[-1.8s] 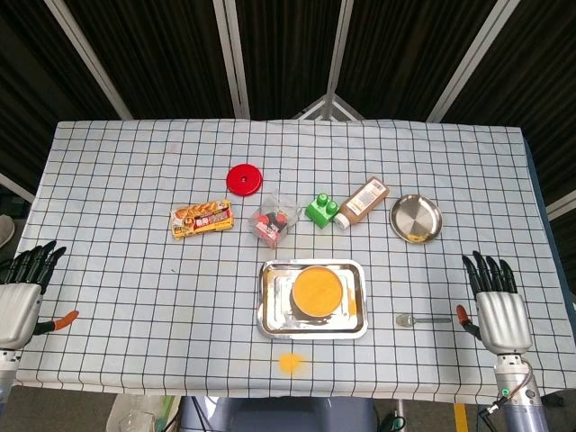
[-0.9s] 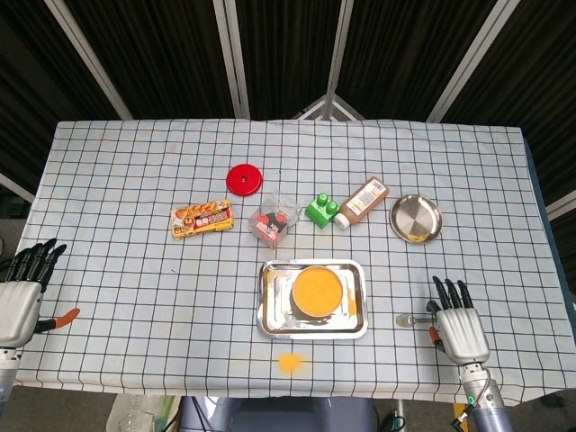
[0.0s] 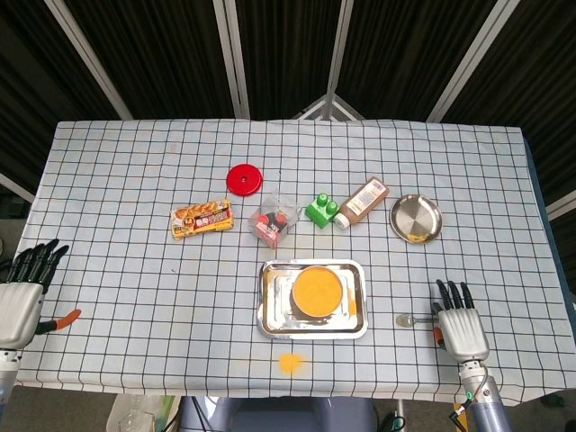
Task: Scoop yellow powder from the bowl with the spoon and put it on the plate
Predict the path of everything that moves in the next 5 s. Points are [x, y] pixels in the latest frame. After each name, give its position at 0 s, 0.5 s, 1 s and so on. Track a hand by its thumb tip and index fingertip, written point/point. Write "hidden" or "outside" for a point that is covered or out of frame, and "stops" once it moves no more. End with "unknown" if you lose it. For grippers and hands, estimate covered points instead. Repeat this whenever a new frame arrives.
clear plastic spoon: [421, 320] [421, 320] [421, 320] [421, 320] [422, 320] [421, 319] [419, 307] [402, 289] [373, 284] [345, 286] [339, 284]
right robot hand: [436, 328]/[434, 312] [436, 327]/[434, 312] [436, 325]/[435, 314] [437, 324]/[436, 316] [438, 324]/[436, 317] [436, 321]/[435, 315] [434, 309]/[433, 303] [418, 290]/[417, 285] [388, 285]/[388, 279] [361, 286]/[361, 280] [358, 284]/[355, 276]

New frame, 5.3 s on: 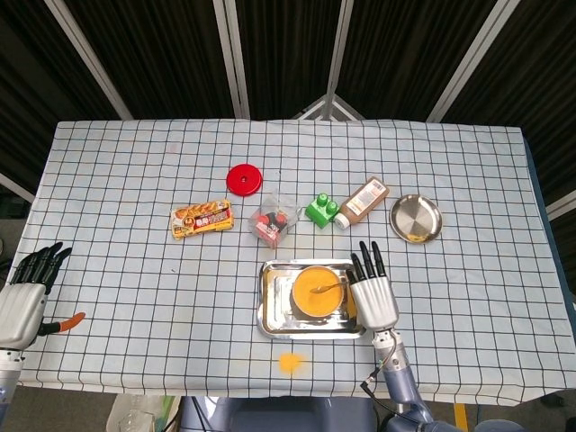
right robot hand: [353, 286]/[349, 276] [351, 287]/[344, 266] [353, 291]/[342, 262] [359, 293]/[349, 268] [366, 293]/[357, 274] [366, 293]/[361, 276] [366, 298]/[364, 290] [364, 301]/[361, 292] [361, 302]/[357, 290] [355, 304]/[352, 292] [347, 304]/[344, 290]

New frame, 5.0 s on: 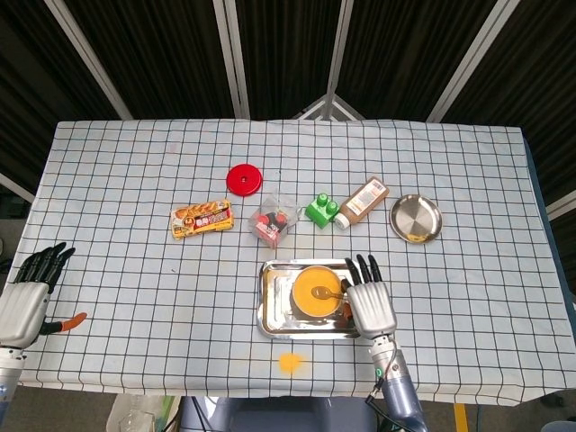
robot's right hand: [347, 280] [346, 277] [346, 279] [348, 279] [348, 279] [349, 280] [350, 280] [350, 280] [350, 280] [352, 285] [354, 291]

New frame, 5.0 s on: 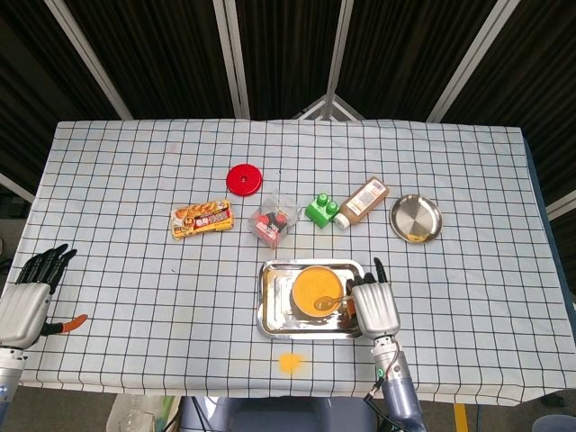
clear plastic spoon: [339, 300] [339, 297] [341, 294] [343, 291] [344, 291] [349, 290] [349, 294] [343, 297] [347, 290] [349, 290] [344, 295]
right robot hand: [350, 301]/[348, 293] [351, 299]/[349, 291] [351, 297]/[349, 290] [350, 295]/[349, 287] [351, 293]/[349, 286] [355, 292]/[354, 284] [353, 296]/[349, 285] [345, 298]/[340, 287] [350, 292]/[345, 280] [351, 293]/[347, 281] [345, 298]/[340, 286]

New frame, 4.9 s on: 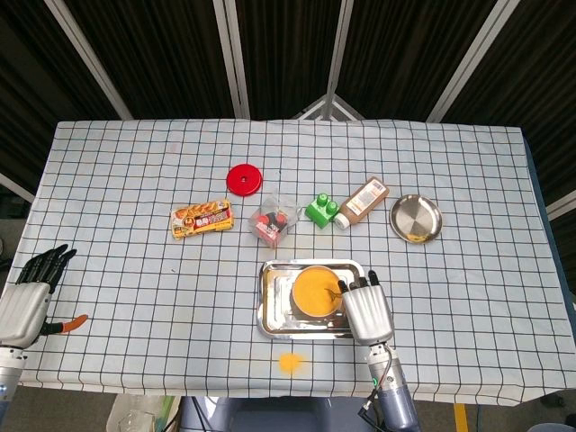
clear plastic spoon: [345, 295] [340, 296] [335, 297] [333, 300] [336, 298] [347, 287] [336, 297] [347, 289] [350, 287] [360, 290] [351, 293]
right robot hand: [347, 298]/[341, 286] [341, 298]/[336, 286] [336, 300]/[329, 288] [333, 302]/[326, 291] [336, 300]/[330, 288] [348, 291]/[343, 279] [339, 299]/[332, 288] [350, 292]/[345, 281] [354, 290]/[349, 278] [361, 290]/[356, 274] [353, 296]/[347, 284]

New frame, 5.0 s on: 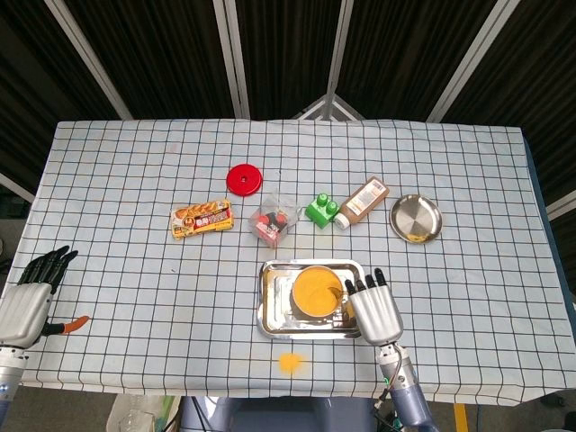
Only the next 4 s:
clear plastic spoon: [351, 293] [345, 293] [346, 292] [359, 282] [405, 248] [443, 226] [442, 228] [436, 229] [432, 220]
right robot hand: [353, 296]/[347, 284] [350, 296]/[346, 284] [350, 295]/[345, 285] [365, 285]/[361, 275] [411, 252]/[413, 244] [447, 229]/[450, 222] [448, 232]/[451, 225] [439, 238]/[449, 213] [439, 244]/[456, 198]

